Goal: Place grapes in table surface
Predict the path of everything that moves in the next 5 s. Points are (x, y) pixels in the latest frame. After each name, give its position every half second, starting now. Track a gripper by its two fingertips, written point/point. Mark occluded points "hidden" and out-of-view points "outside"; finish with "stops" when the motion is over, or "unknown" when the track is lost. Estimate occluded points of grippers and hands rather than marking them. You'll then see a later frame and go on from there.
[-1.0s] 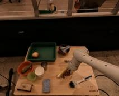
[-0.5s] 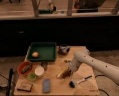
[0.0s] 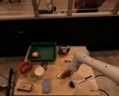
robot's right gripper: (71, 77)/(65, 72) (73, 78)/(62, 71) (73, 78)/(62, 70) (74, 77)/(63, 70) stops

